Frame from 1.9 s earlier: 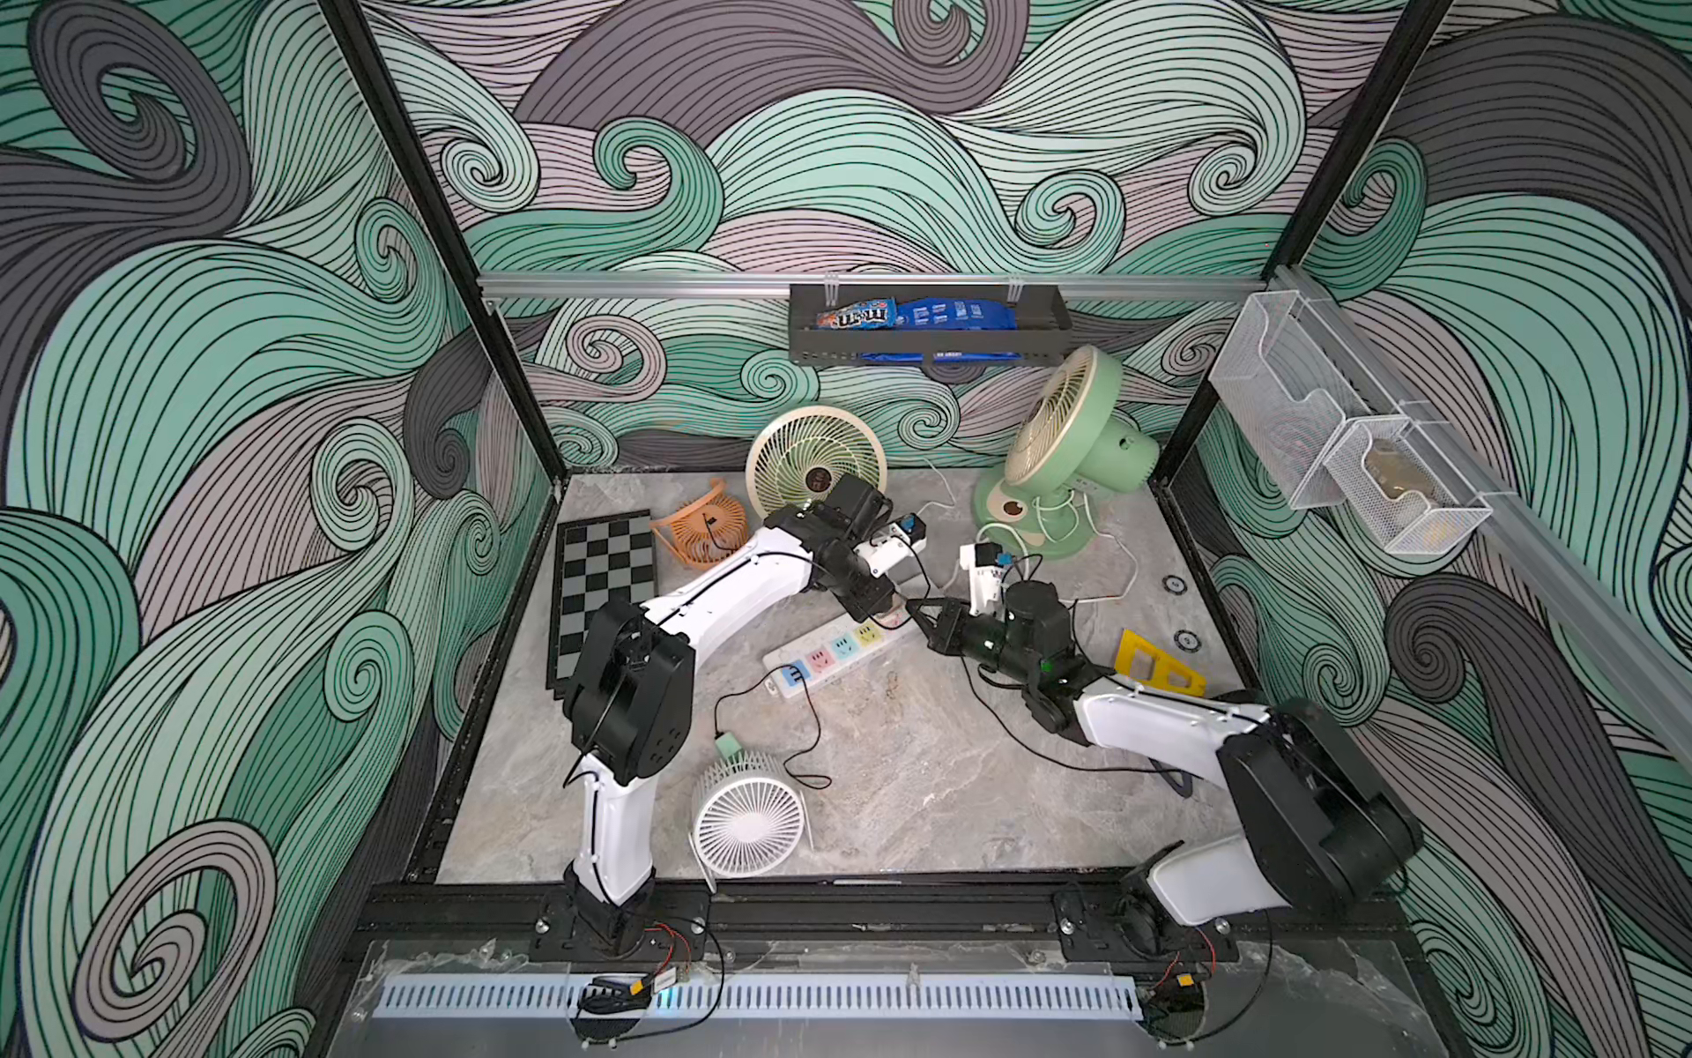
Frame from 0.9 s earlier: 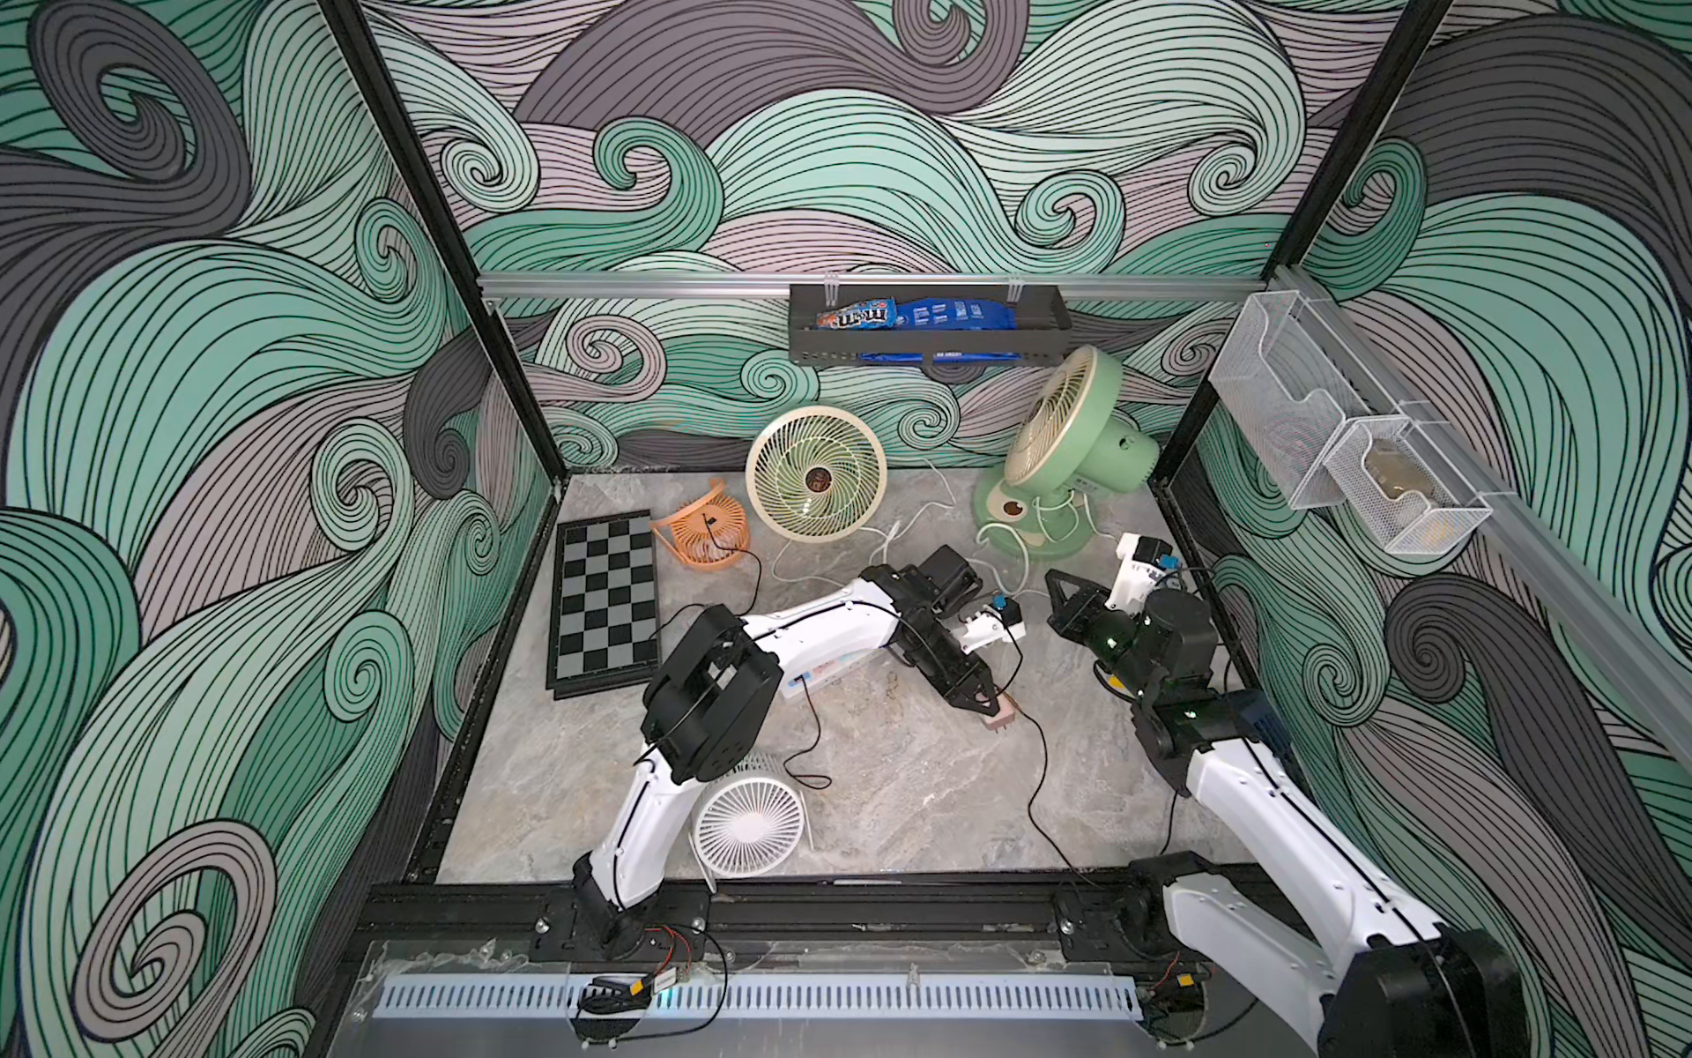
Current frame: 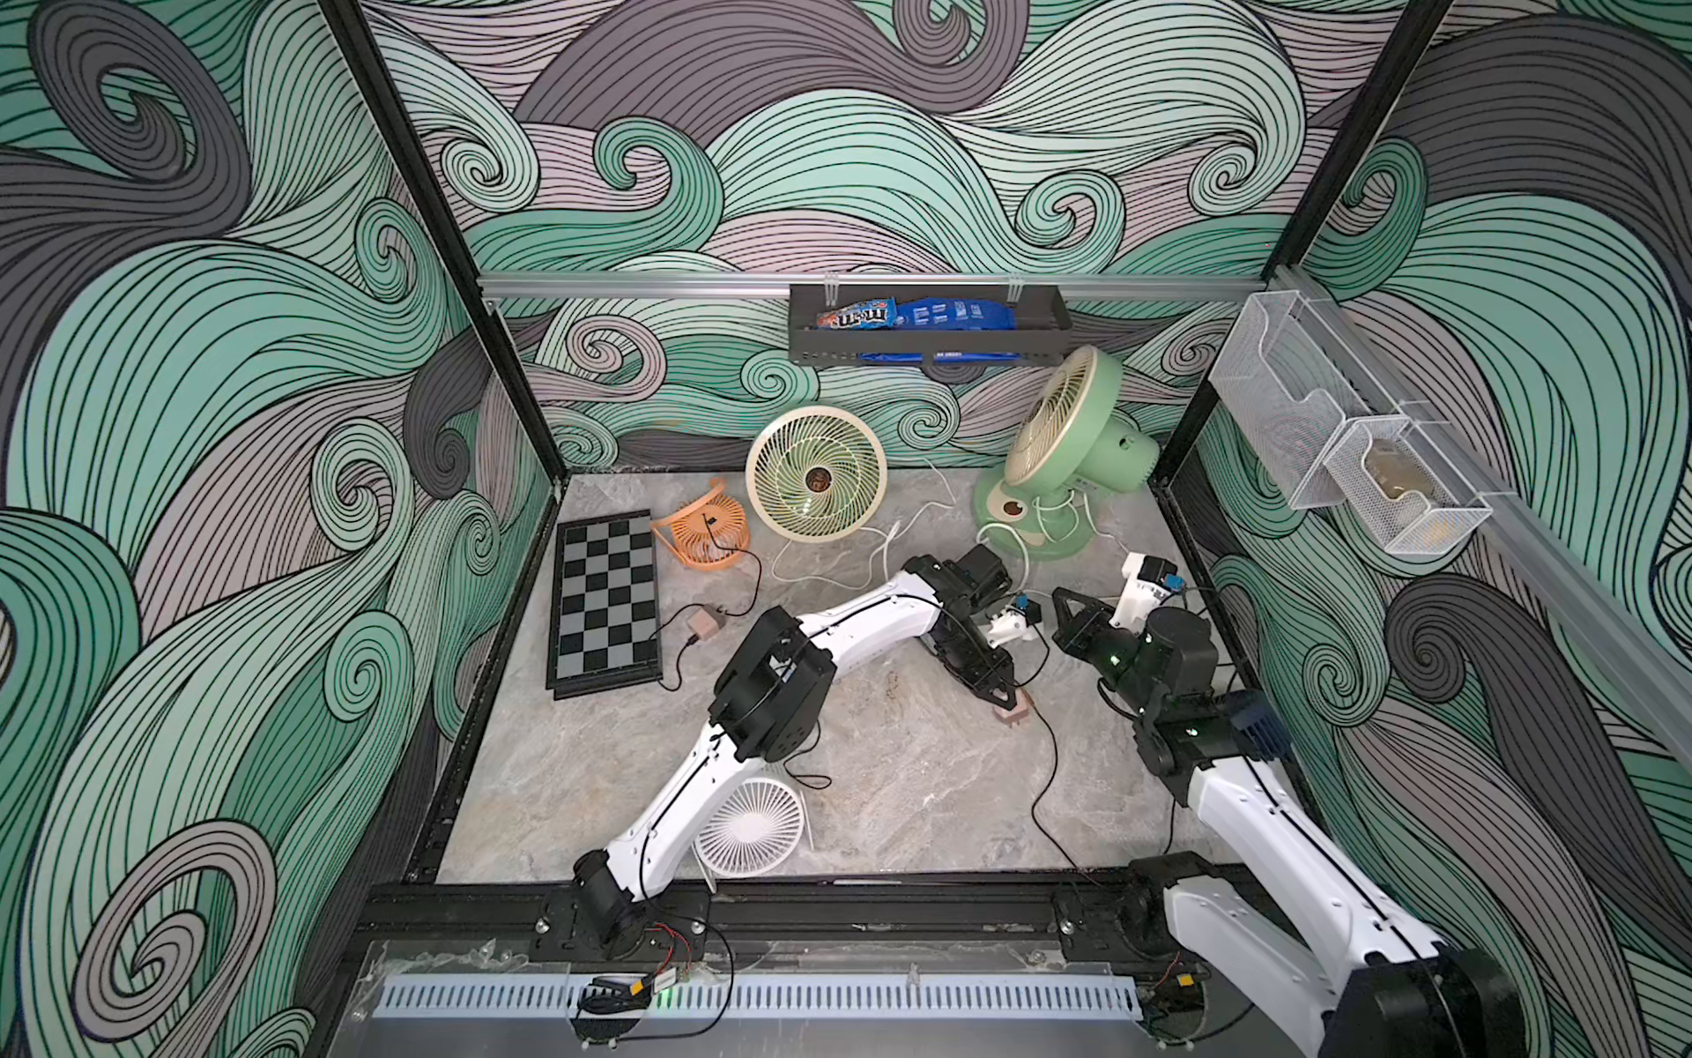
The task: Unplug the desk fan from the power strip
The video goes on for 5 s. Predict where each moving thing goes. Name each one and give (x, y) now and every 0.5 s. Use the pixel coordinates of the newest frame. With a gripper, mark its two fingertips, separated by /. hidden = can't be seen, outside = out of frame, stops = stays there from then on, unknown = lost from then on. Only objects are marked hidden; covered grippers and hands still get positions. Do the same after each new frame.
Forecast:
left gripper: (1002, 712)/(1018, 698) (996, 704)/(1013, 692) (946, 653)/(966, 643) (887, 607)/(910, 596) (878, 614)/(901, 602) (870, 620)/(891, 608) (869, 625)/(890, 612) (876, 628)/(897, 615) stops
right gripper: (1055, 590)/(1057, 606) (1053, 590)/(1057, 606) (1008, 595)/(1014, 610) (956, 597)/(963, 610) (935, 605)/(943, 617) (914, 614)/(922, 625) (901, 619)/(909, 630) stops

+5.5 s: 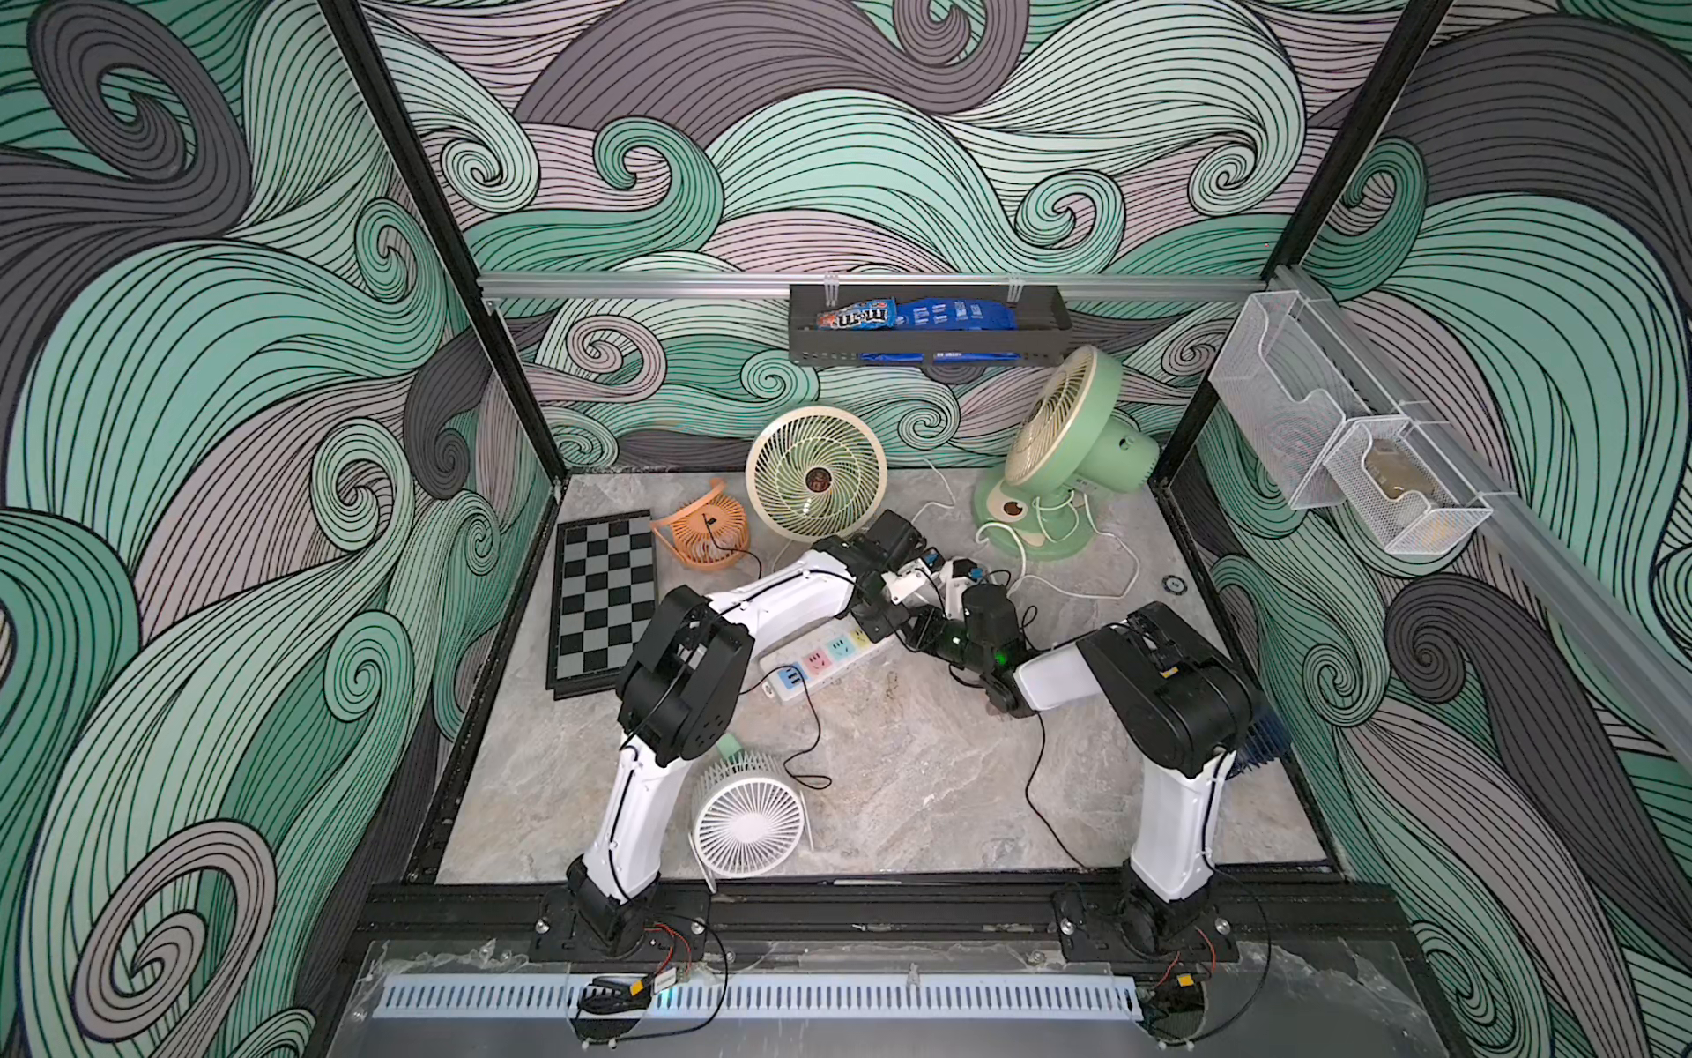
cream fan's white plug: hidden hidden (888, 603) (863, 577) (837, 556) (834, 566) (831, 565) (825, 561) hidden hidden hidden
left gripper: (880, 640)/(901, 627) (880, 643)/(901, 630) (880, 625)/(900, 612) (857, 585)/(875, 573) (833, 564)/(851, 553) (833, 578)/(852, 567) (837, 578)/(858, 567) (846, 574)/(870, 563) (864, 592)/(888, 581) (883, 611)/(907, 598) (889, 616)/(910, 603)
right gripper: (899, 619)/(907, 632) (899, 619)/(907, 632) (894, 616)/(904, 629) (892, 604)/(901, 618) (911, 584)/(918, 597) (935, 574)/(942, 588) (929, 589)/(937, 601) stops

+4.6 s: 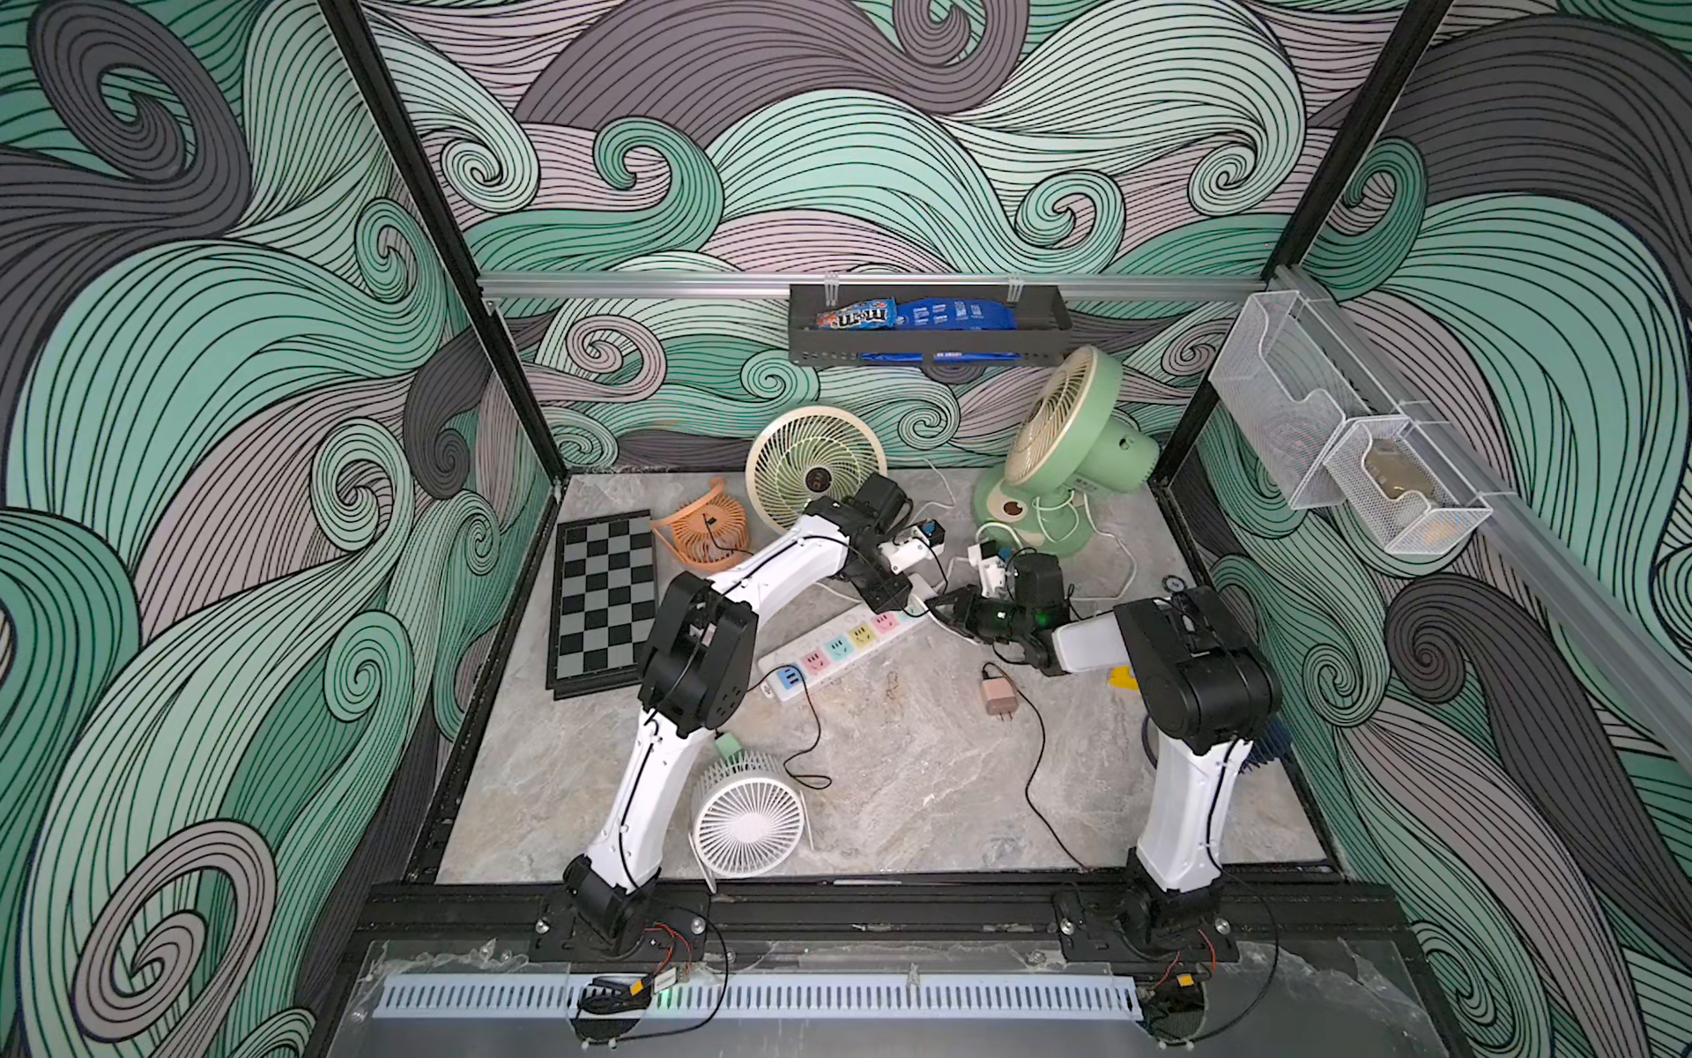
green fan's white plug: (909, 603) (911, 605) (912, 606) hidden hidden hidden hidden hidden (946, 591) (981, 605) (998, 625)
left gripper: (886, 614)/(907, 600) (890, 617)/(911, 603) (894, 622)/(915, 608) (894, 628)/(915, 615) (894, 627)/(915, 614) (894, 626)/(915, 613) (895, 623)/(917, 610) (905, 613)/(925, 600) (934, 601)/(953, 588) (969, 616)/(988, 602) (984, 637)/(1004, 624)
right gripper: (925, 600)/(933, 611) (925, 600)/(933, 611) (926, 600)/(933, 611) (928, 599)/(933, 610) (927, 598)/(933, 608) (925, 598)/(933, 608) (925, 598)/(933, 608) (946, 576)/(954, 587) (998, 545)/(1006, 560) (1032, 556)/(1040, 572) (1035, 566)/(1044, 582)

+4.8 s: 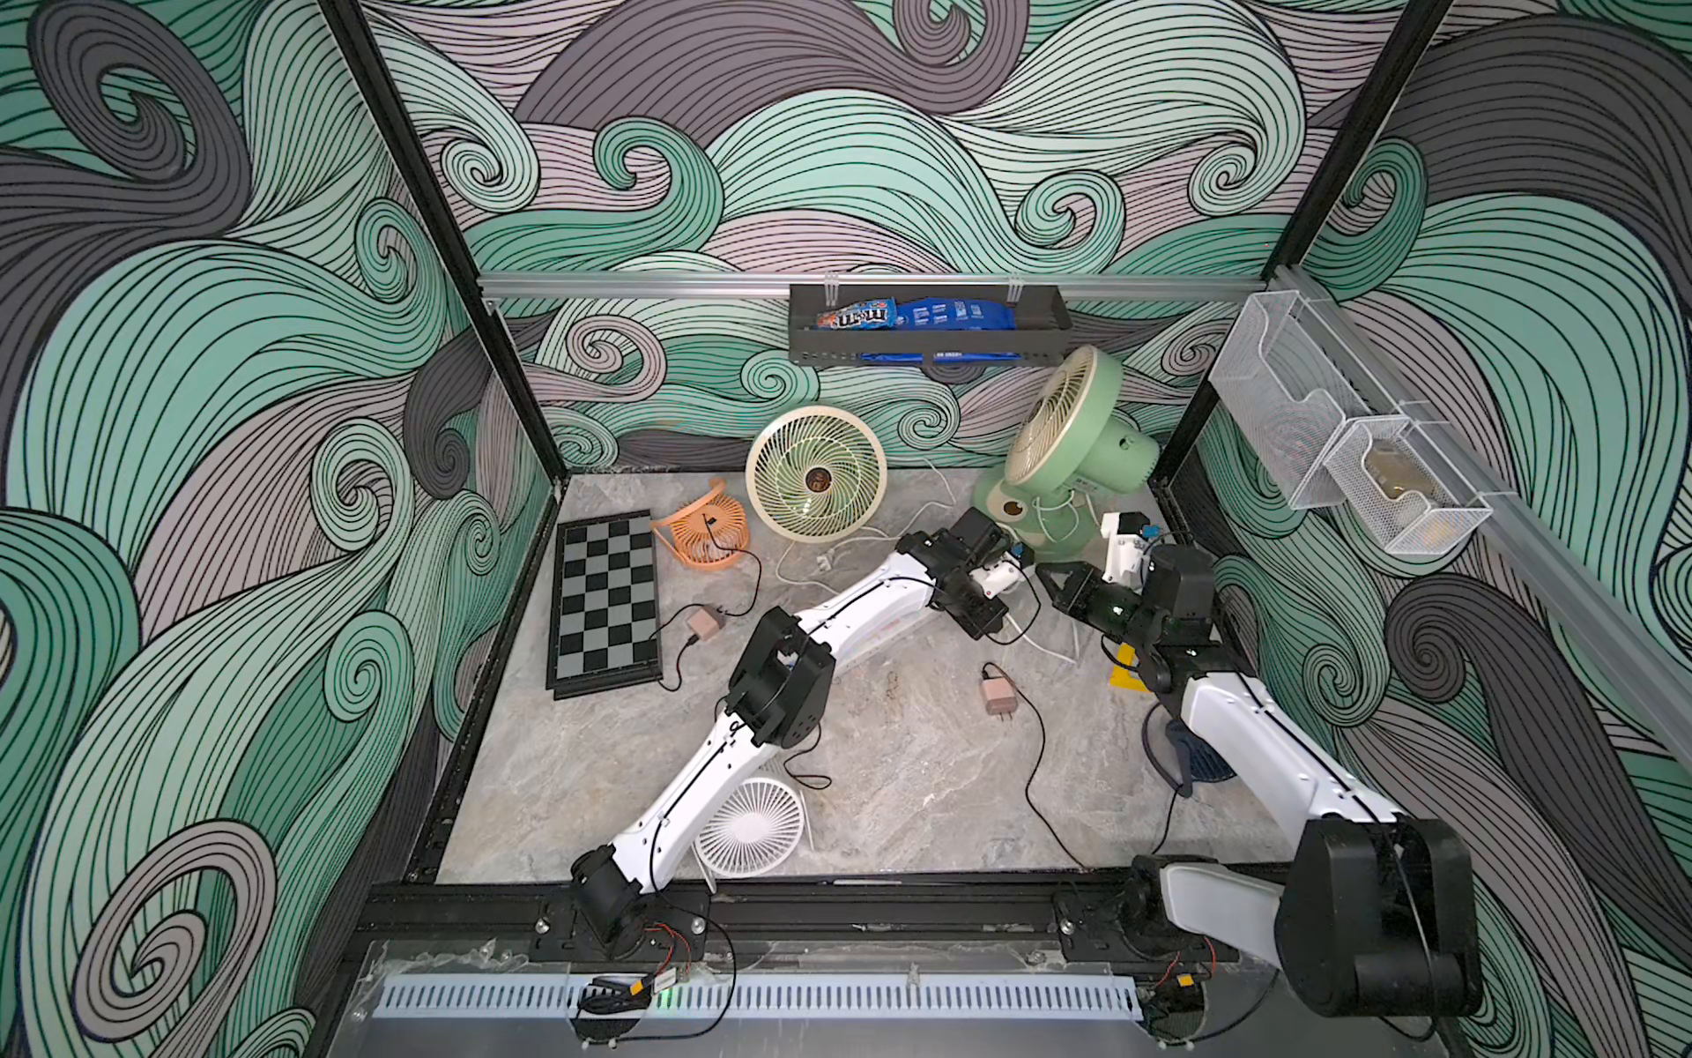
left gripper: (984, 635)/(1002, 622) (984, 640)/(1007, 627) (937, 614)/(962, 599) (891, 587)/(917, 572) (833, 577)/(857, 561) (727, 635)/(740, 614) (716, 656)/(727, 622) (706, 677)/(714, 630) (705, 668)/(711, 620) (704, 659)/(707, 610) (703, 656)/(706, 606)
right gripper: (1036, 566)/(1044, 582) (1034, 566)/(1044, 582) (1036, 558)/(1047, 577) (1039, 551)/(1050, 572) (1043, 551)/(1053, 578) (1050, 582)/(1055, 624) (1039, 594)/(1042, 644) (1028, 606)/(1028, 664) stops

